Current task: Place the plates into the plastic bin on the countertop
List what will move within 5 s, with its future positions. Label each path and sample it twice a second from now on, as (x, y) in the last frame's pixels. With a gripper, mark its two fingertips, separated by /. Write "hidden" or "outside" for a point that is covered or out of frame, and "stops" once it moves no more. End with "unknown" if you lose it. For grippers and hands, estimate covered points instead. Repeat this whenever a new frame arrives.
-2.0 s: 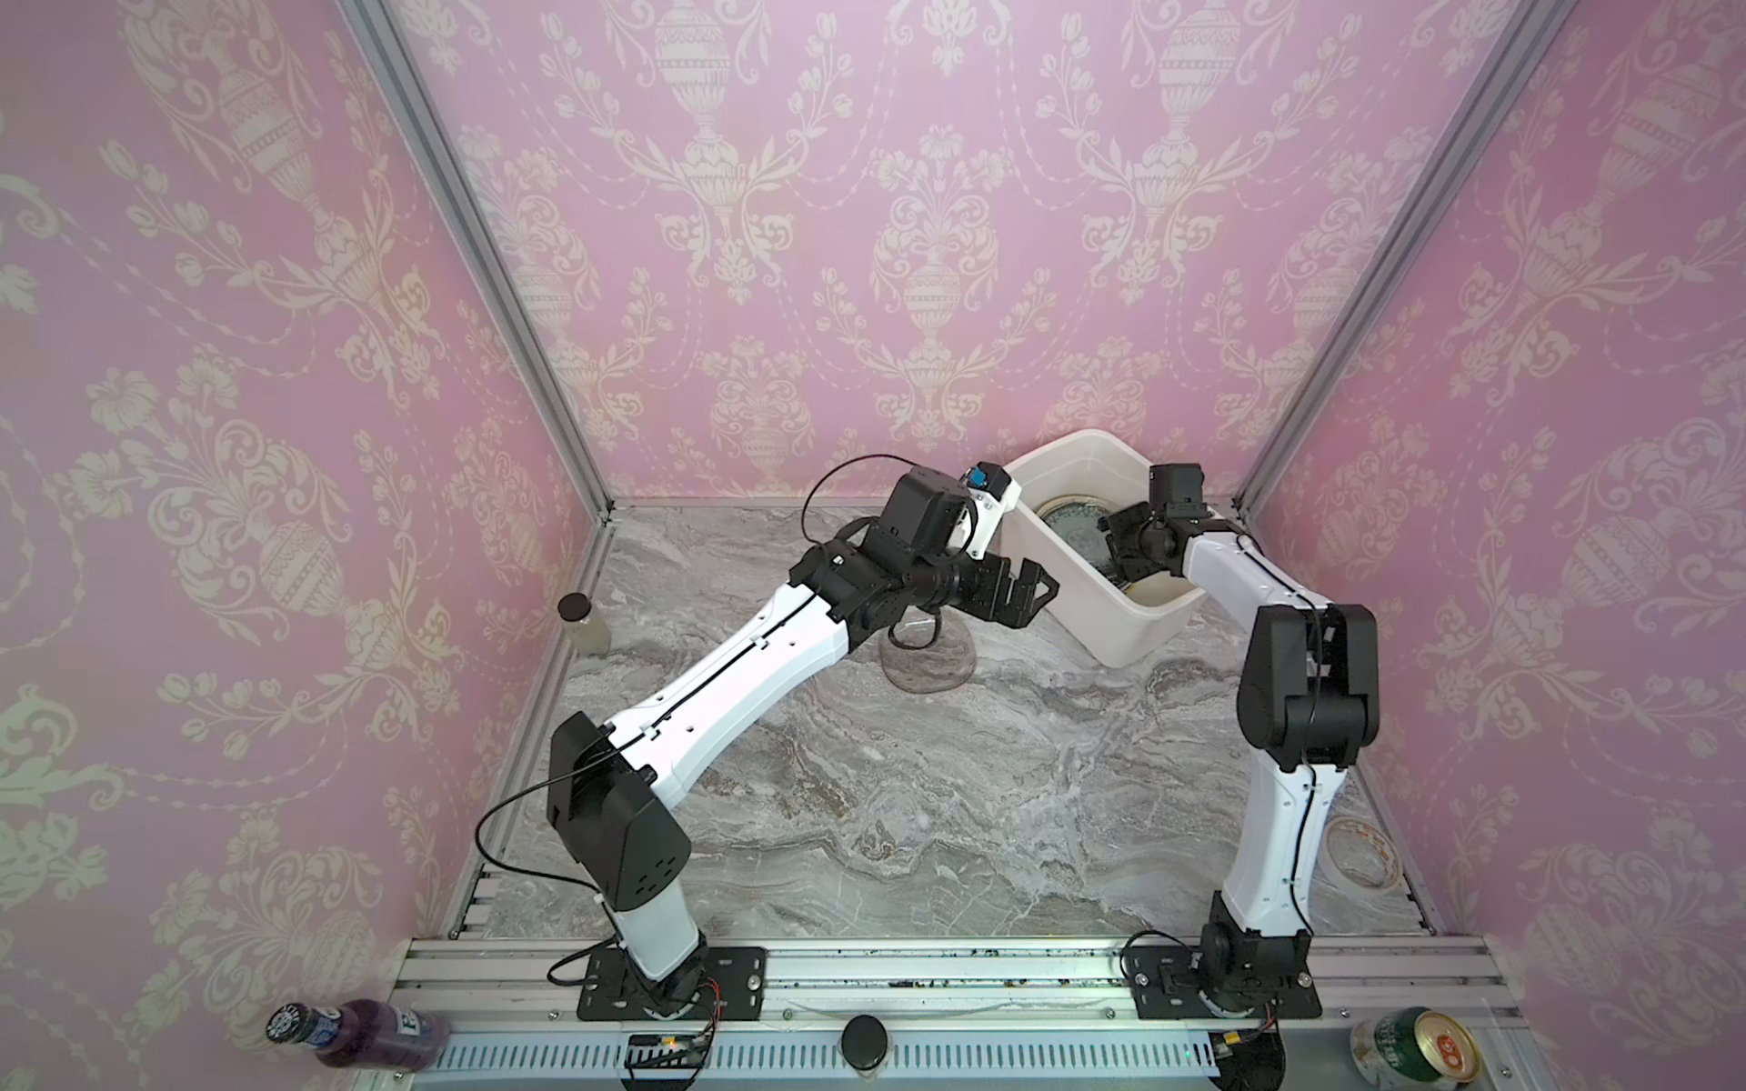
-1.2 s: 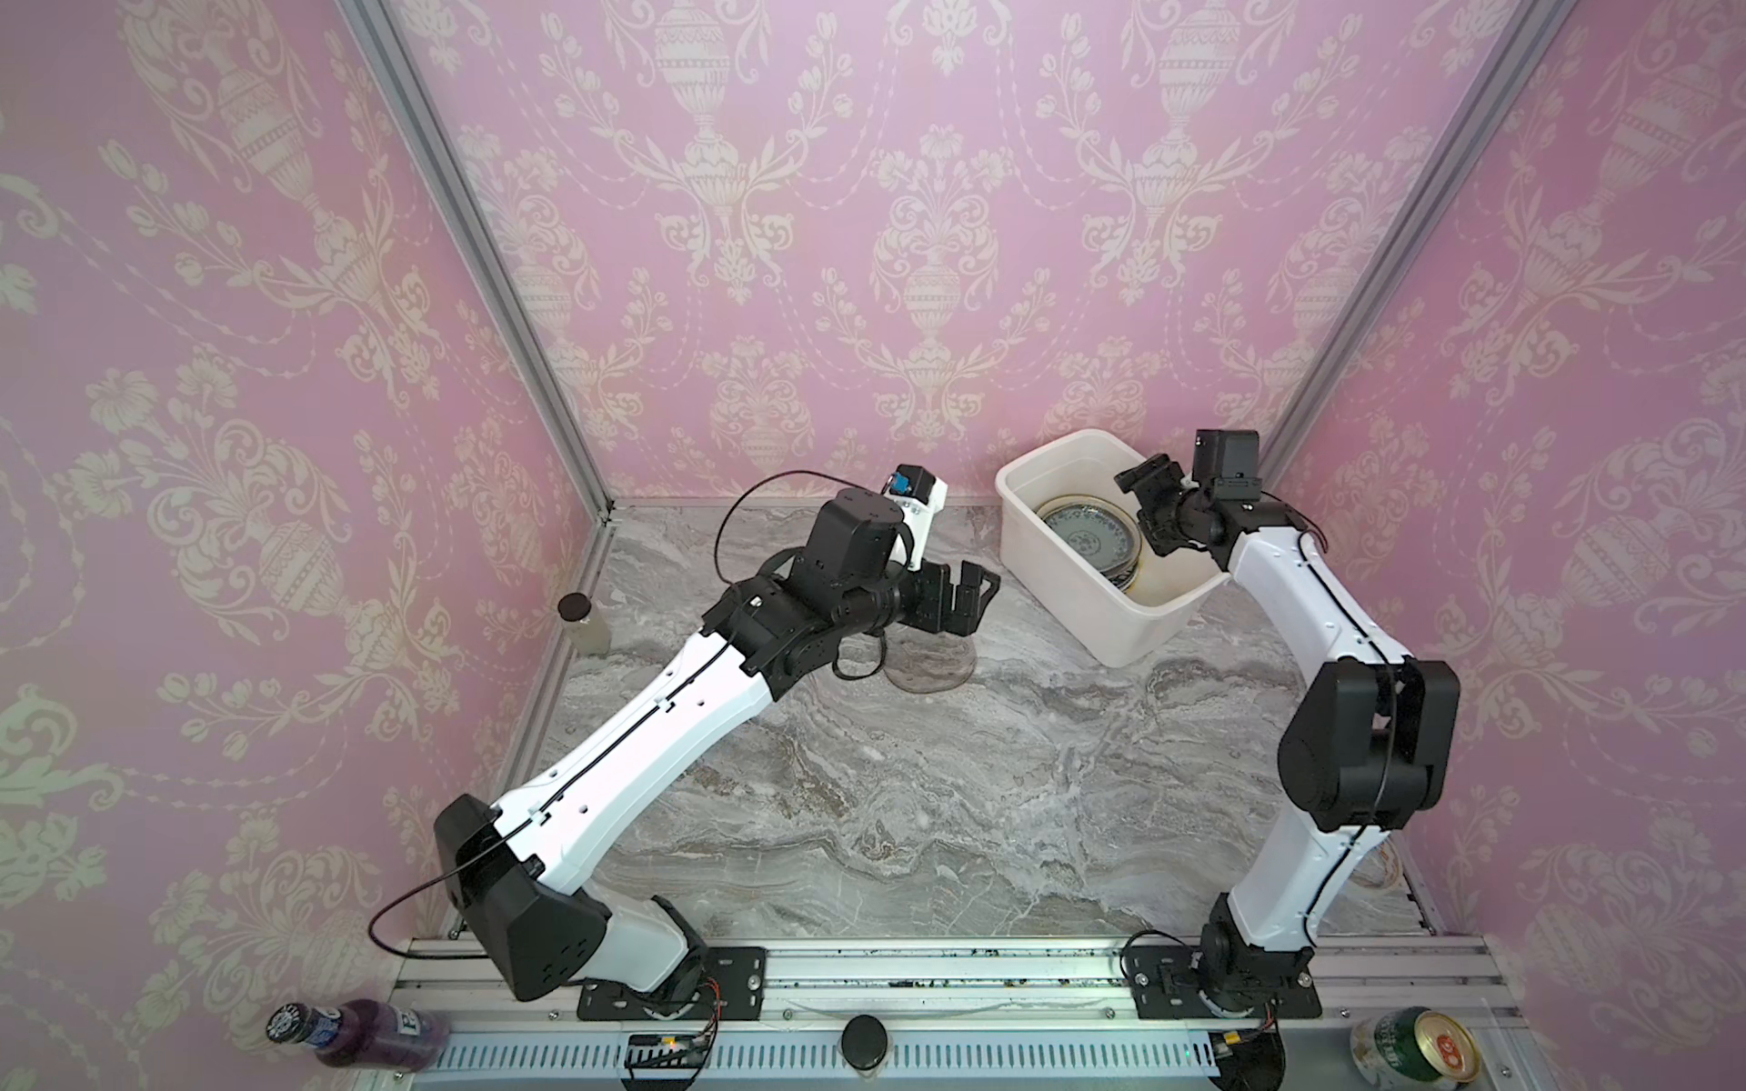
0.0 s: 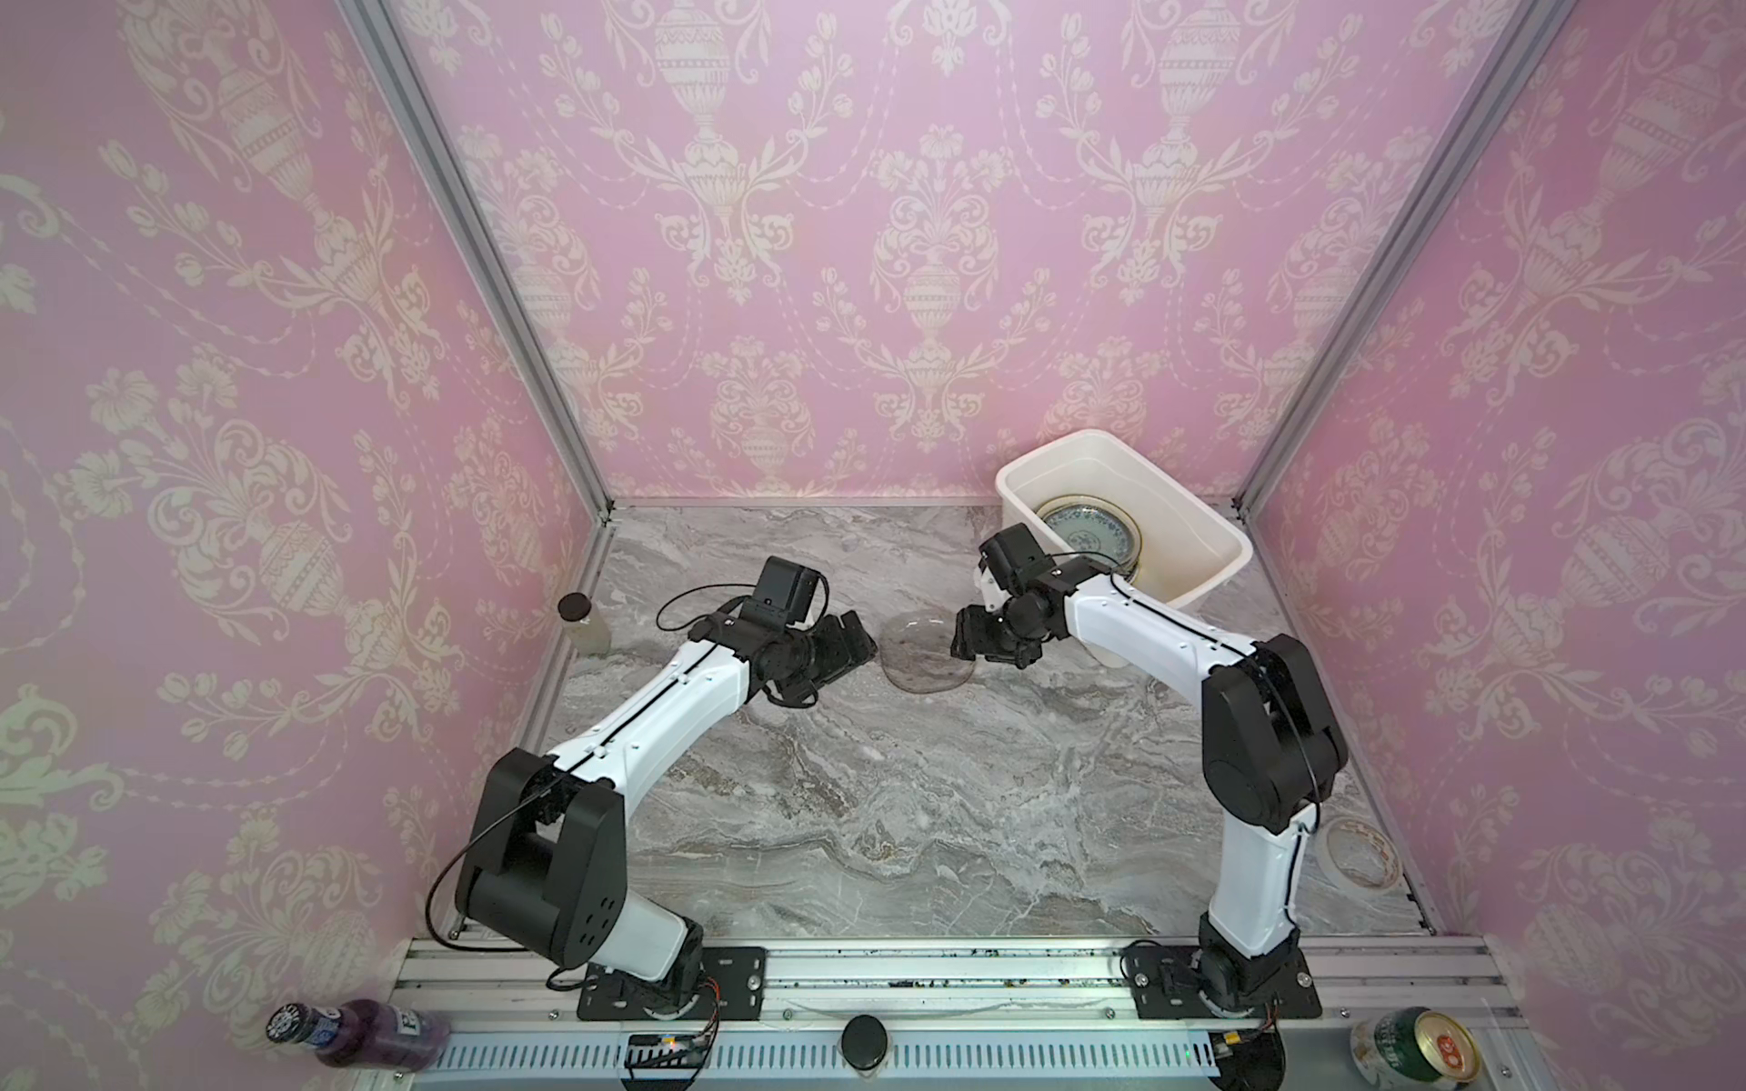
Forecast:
clear glass plate: (927, 652) (927, 652) (922, 652) (914, 652) (920, 646) (926, 640) (990, 576) (1070, 499) (1108, 482) (1096, 513) (1088, 532)
robot's left gripper: (823, 680)/(874, 648) (830, 671)/(873, 635) (839, 667)/(877, 633) (841, 665)/(877, 630) (828, 649)/(868, 618) (817, 640)/(862, 615) (865, 555)/(923, 554) (960, 550)/(1019, 595) (1010, 555)/(1059, 617) (1027, 553)/(1071, 618) (1062, 528)/(1107, 591)
robot's right gripper: (953, 652)/(989, 655) (957, 654)/(982, 656) (954, 656)/(969, 657) (956, 652)/(957, 652) (966, 659)/(967, 659) (973, 643)/(974, 643) (1005, 595)/(1006, 595) (1122, 524)/(1123, 525) (1146, 509)/(1147, 510) (1131, 528)/(1131, 529) (1118, 541)/(1119, 542)

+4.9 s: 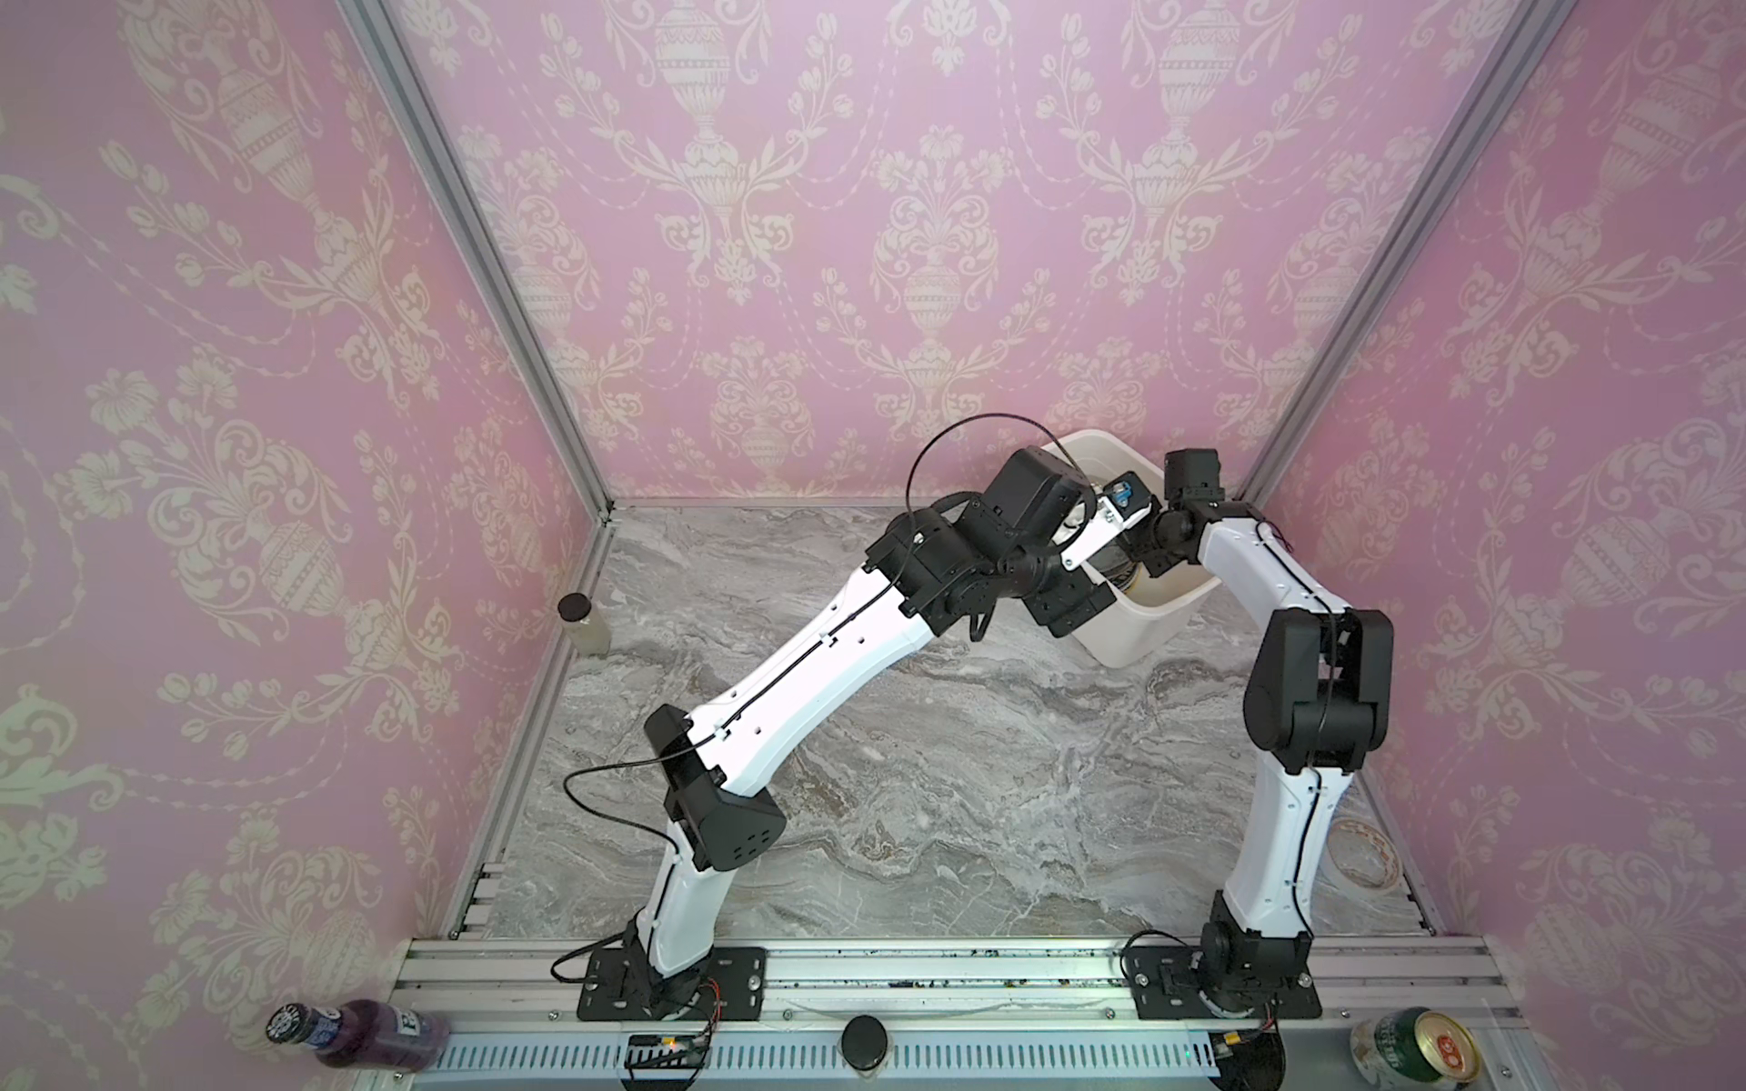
robot's left gripper: (1058, 530)/(1102, 594) (1069, 530)/(1114, 593) (1065, 535)/(1109, 597) (1060, 533)/(1104, 595) (997, 489)/(1058, 546) (730, 516)/(820, 535) (625, 683)/(702, 667) (638, 680)/(708, 662) (650, 674)/(716, 660) stops
robot's right gripper: (1121, 539)/(1121, 540) (1113, 549)/(1113, 550) (1116, 549)/(1121, 556) (1132, 533)/(1146, 552) (1154, 476)/(1180, 511) (1183, 521)/(1225, 534) (1168, 665)/(1237, 684) (1168, 674)/(1235, 700) (1156, 660)/(1221, 684) (1115, 649)/(1178, 652) (1107, 652)/(1171, 652)

